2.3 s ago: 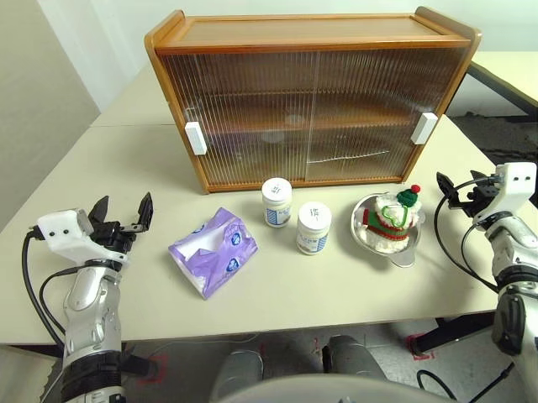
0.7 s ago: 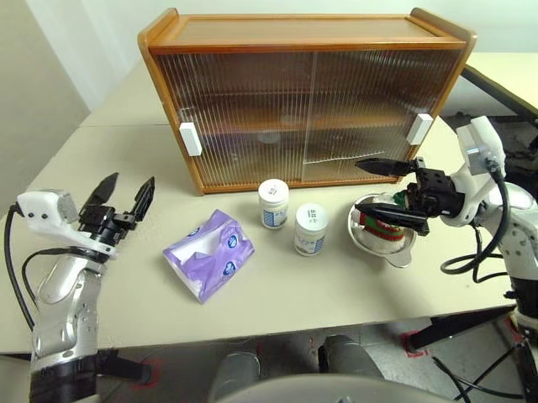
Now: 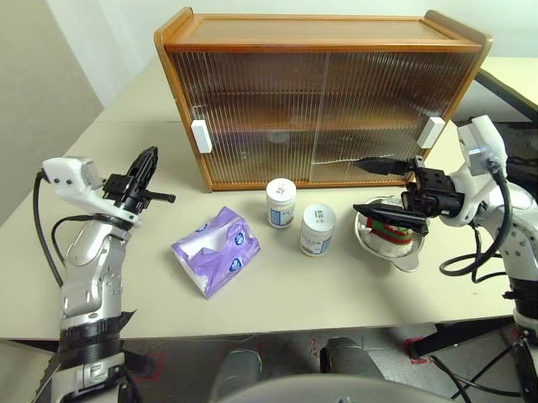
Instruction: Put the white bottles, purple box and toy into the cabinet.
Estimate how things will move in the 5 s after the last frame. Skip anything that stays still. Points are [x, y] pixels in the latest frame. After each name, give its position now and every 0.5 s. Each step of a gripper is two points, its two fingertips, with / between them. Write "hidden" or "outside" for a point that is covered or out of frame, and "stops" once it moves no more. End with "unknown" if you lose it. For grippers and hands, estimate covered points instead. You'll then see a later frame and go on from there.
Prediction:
ribbed glass sliding door with white handle: [250, 119] [250, 119] [253, 119] [267, 119] [290, 119] [310, 118] [327, 118] [340, 117] [346, 117] stops
left gripper: [152, 147]/[156, 148] [176, 143]/[180, 144] [188, 140]/[192, 141] [203, 136]/[207, 137] [224, 132]/[227, 135] [245, 131]/[248, 134] [262, 132]/[265, 135] [275, 132]/[278, 135] [279, 131]/[282, 133] [258, 135]/[261, 137] [232, 149]/[241, 168]
right gripper: [352, 207]/[352, 163] [350, 205]/[352, 162] [349, 205]/[351, 162] [348, 205]/[351, 162] [348, 202]/[351, 161] [347, 203]/[351, 161] [346, 202]/[352, 161] [347, 203]/[354, 162] [348, 203]/[355, 162] [347, 200]/[353, 159] [342, 200]/[346, 159]

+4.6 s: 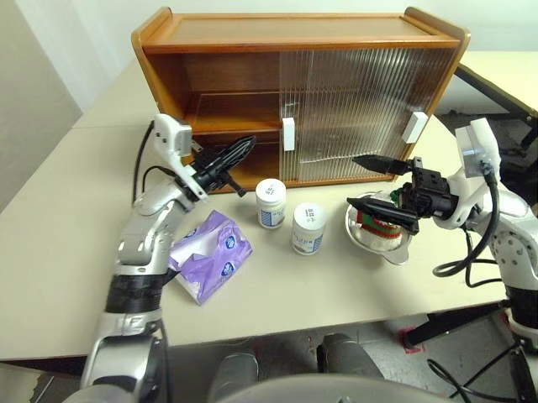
purple tissue pack: [213, 252] [213, 252] [213, 252] [213, 252] [211, 256] [210, 260] [218, 255] [219, 214] [225, 178] [232, 142] [239, 108]
left gripper: [253, 136]/[256, 139] [226, 153]/[237, 175] [192, 194]/[195, 242] [179, 236]/[166, 290] [194, 249]/[174, 299] [209, 260]/[185, 306] [208, 268]/[203, 281] [208, 225]/[208, 240] [221, 188]/[223, 202] [234, 150]/[238, 163] [247, 114]/[252, 127]
right gripper: [346, 199]/[352, 159] [341, 200]/[344, 160] [343, 206]/[344, 164] [343, 206]/[344, 164] [342, 204]/[344, 164] [340, 203]/[344, 164] [340, 202]/[343, 163] [338, 201]/[340, 162] [335, 202]/[338, 163] [333, 203]/[336, 164] [330, 204]/[334, 165]

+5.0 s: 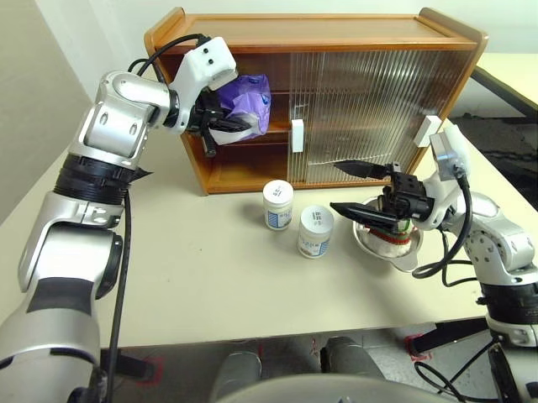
purple tissue pack: [239, 108] [243, 102] [246, 101] [247, 102] [251, 102] [248, 101] [245, 99] [241, 96] [237, 94] stops
left gripper: [247, 114]/[252, 127] [250, 107]/[256, 119] [249, 87]/[267, 122] [260, 65]/[284, 107] [263, 95]/[287, 118] [265, 112]/[274, 116] [260, 115]/[265, 116] [248, 112]/[253, 112] [240, 108]/[245, 108] [246, 122]/[256, 129] [239, 163]/[254, 192]

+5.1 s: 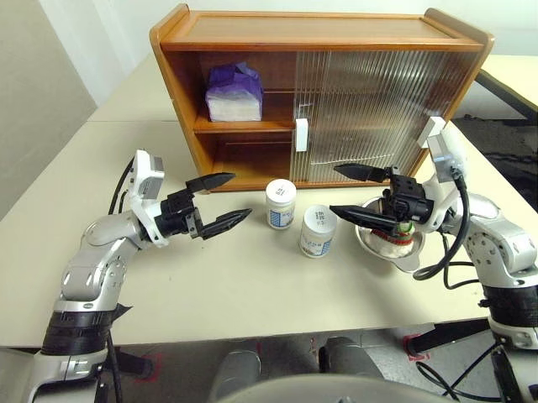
white bottle with blue label: [277, 203] [277, 203] [277, 203] [276, 203] [274, 203] [273, 198] [243, 173] [237, 160] [239, 155] [244, 154] [247, 154]
left gripper: [235, 175]/[252, 210] [240, 198]/[257, 227] [253, 194]/[271, 220] [263, 195]/[281, 221] [266, 195]/[283, 219] [266, 193]/[283, 212] [235, 171]/[257, 183] [226, 159]/[252, 166] [227, 155]/[253, 160] [231, 153]/[257, 157] [235, 154]/[260, 158]

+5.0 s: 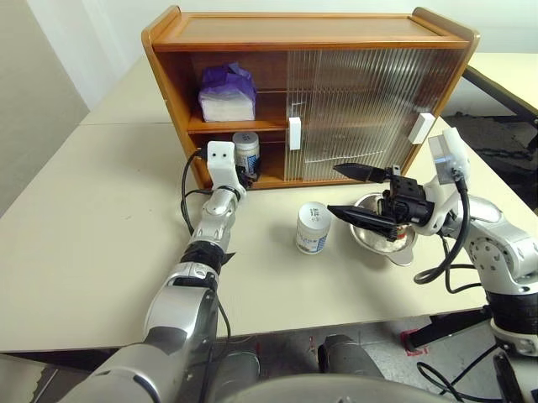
white bottle with blue label: [247, 154] [250, 154] [251, 154] [251, 154] [251, 154] [261, 153] [270, 152] [276, 152] stops
left gripper: [235, 154]/[260, 158] [229, 150]/[266, 153] [221, 160]/[256, 164] [229, 162]/[233, 161] [233, 155]/[237, 154] [243, 152]/[247, 152] [252, 149]/[256, 149] [256, 146]/[260, 147] [263, 172]/[272, 189] [270, 198]/[284, 231] [279, 215]/[289, 250]

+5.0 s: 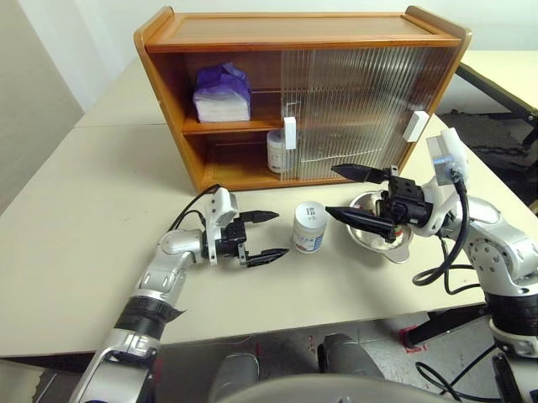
white bottle with blue label: [313, 229] [313, 229] [307, 228] [299, 217] [254, 192] [238, 169] [233, 159] [237, 155] [241, 152] [244, 149] [247, 149]
left gripper: [279, 215]/[289, 250] [295, 212]/[305, 248] [301, 213]/[311, 245] [293, 208]/[305, 233] [246, 190]/[266, 205] [228, 168]/[253, 175] [221, 159]/[247, 164] [224, 155]/[251, 160] [228, 152]/[255, 156] [228, 149]/[261, 152] [230, 153]/[265, 159]

